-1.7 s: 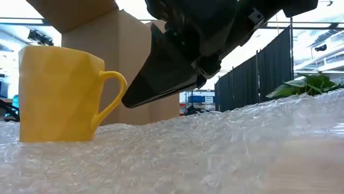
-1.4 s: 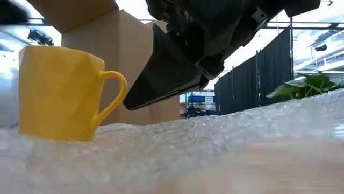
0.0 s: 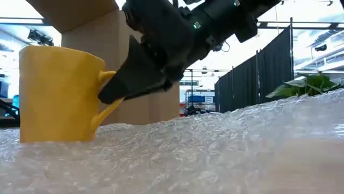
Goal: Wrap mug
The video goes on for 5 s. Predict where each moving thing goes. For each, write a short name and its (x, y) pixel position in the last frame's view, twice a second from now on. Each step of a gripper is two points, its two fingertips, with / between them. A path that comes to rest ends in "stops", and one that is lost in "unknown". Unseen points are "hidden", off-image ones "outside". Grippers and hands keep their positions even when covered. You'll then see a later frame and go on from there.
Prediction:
yellow mug: (66, 94) (41, 60) (34, 80) (34, 86) (35, 86) (42, 85) (47, 83) (40, 85) (34, 86) stops
bubble wrap sheet: (164, 147) (157, 148) (149, 147) (145, 143) (142, 140) (133, 130) (126, 118) (134, 129) (140, 140) (140, 141) (141, 145)
right gripper: (100, 99)/(106, 100) (80, 60)/(86, 66) (67, 65)/(77, 75) (76, 46)/(86, 53) (87, 23)/(96, 26) (89, 5)/(107, 32) (84, 13)/(103, 38) (78, 11)/(90, 23) (77, 20)/(87, 29) (80, 44)/(93, 56) (80, 64)/(91, 73)

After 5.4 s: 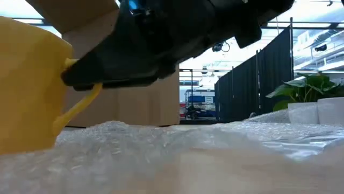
yellow mug: (30, 86) (54, 84) (77, 84) (89, 89) stops
bubble wrap sheet: (145, 147) (157, 144) (167, 143) (166, 146) (162, 148) (155, 147) (141, 135) (134, 124) stops
left gripper: outside outside outside outside outside outside (58, 8)/(54, 5) (113, 5)/(108, 2) (117, 5)/(112, 2) outside outside
right gripper: (62, 78)/(74, 86) (95, 77)/(104, 83) (125, 82)/(131, 85) (134, 96)/(139, 100) (137, 69)/(141, 79) (144, 18)/(145, 44) (147, 23)/(150, 50) (142, 26)/(147, 45) (125, 17)/(131, 25) (118, 20)/(122, 34) (116, 12)/(115, 25)

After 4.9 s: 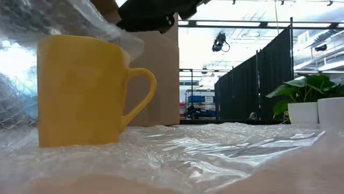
yellow mug: (88, 91) (88, 91) (102, 88) (105, 86) (98, 87) (98, 88) (100, 88) (101, 88) (97, 89) (91, 90) (85, 91)
left gripper: outside outside outside (58, 97)/(67, 54) (50, 103)/(61, 50) (50, 104)/(59, 59) (52, 103)/(59, 71) (53, 103)/(59, 84) outside outside outside
right gripper: (119, 12)/(117, 25) (101, 12)/(106, 23) (121, 51)/(130, 56) (122, 58)/(131, 63) (115, 57)/(127, 63) (114, 57)/(126, 63) (115, 57)/(126, 62) (115, 57)/(126, 62) (106, 44)/(115, 47) (93, 28)/(102, 29) (81, 12)/(89, 11)

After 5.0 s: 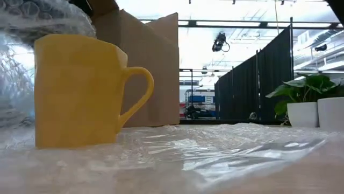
yellow mug: (85, 91) (91, 91) (93, 91) (91, 91) (89, 92) (91, 92) (96, 92) (98, 92) (100, 93) (104, 93) (109, 93)
bubble wrap sheet: (135, 128) (132, 124) (129, 121) (129, 121) (129, 121) (130, 121) (131, 120) (136, 115) (140, 110) (148, 106) (157, 103)
left gripper: outside outside outside outside outside outside (59, 35)/(54, 24) (51, 39)/(51, 27) (42, 44)/(47, 31) (44, 52)/(50, 37) (55, 61)/(58, 45)
right gripper: (81, 12)/(89, 11) (97, 48)/(105, 50) (106, 65)/(115, 67) (105, 48)/(113, 50) (100, 17)/(106, 18) (117, 52)/(123, 53) (122, 62)/(129, 63) (125, 62)/(131, 63) (127, 62)/(134, 63) (129, 63)/(137, 64) (131, 66)/(141, 67)

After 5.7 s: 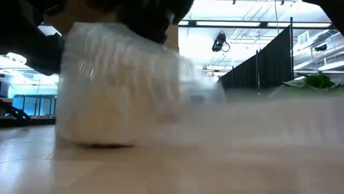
yellow mug: (116, 94) (117, 93) (119, 93) (130, 95) (166, 94) (175, 96) (184, 97) (185, 98) (181, 98) stops
bubble wrap sheet: (169, 100) (160, 101) (157, 102) (185, 100) (228, 91) (228, 94) (228, 97) stops
left gripper: (70, 74)/(69, 57) (68, 79)/(66, 60) (69, 82)/(67, 62) (87, 80)/(86, 66) (126, 78)/(121, 87) (138, 78)/(133, 82) (149, 79)/(146, 76) (147, 65)/(142, 61) (143, 51)/(138, 49) (153, 53)/(149, 49) (162, 55)/(160, 50)
right gripper: (134, 69)/(145, 70) (127, 56)/(137, 57) (124, 52)/(133, 53) (139, 73)/(150, 74) (156, 67)/(165, 68) (163, 71)/(172, 72) (169, 75)/(178, 76) (171, 79)/(180, 79) (171, 78)/(180, 78) (172, 70)/(180, 71) (173, 63)/(181, 64)

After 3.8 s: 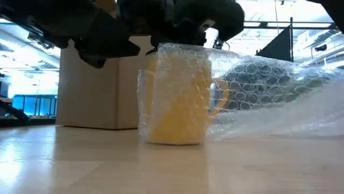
yellow mug: (182, 98) (181, 99) (181, 99) (181, 100) (174, 99) (172, 99) (175, 100) (176, 100) (178, 100) (181, 100) (185, 101)
bubble wrap sheet: (230, 96) (230, 97) (230, 99) (235, 98) (239, 89) (239, 88) (241, 89) (244, 85) (245, 86) (247, 87) (247, 89)
left gripper: (140, 51)/(133, 48) (149, 52)/(144, 49) (159, 54)/(156, 49) (162, 55)/(160, 50) (156, 32)/(151, 31) (143, 25)/(137, 25) (141, 46)/(136, 43) (154, 67)/(150, 61) (159, 73)/(156, 60) (164, 79)/(161, 60) (170, 81)/(164, 58)
right gripper: (171, 81)/(180, 81) (172, 73)/(180, 74) (173, 66)/(180, 66) (174, 67)/(181, 67) (163, 79)/(171, 80) (161, 71)/(168, 72) (166, 70)/(173, 70) (165, 90)/(174, 90) (167, 90)/(175, 90) (168, 90)/(177, 90) (172, 72)/(179, 73)

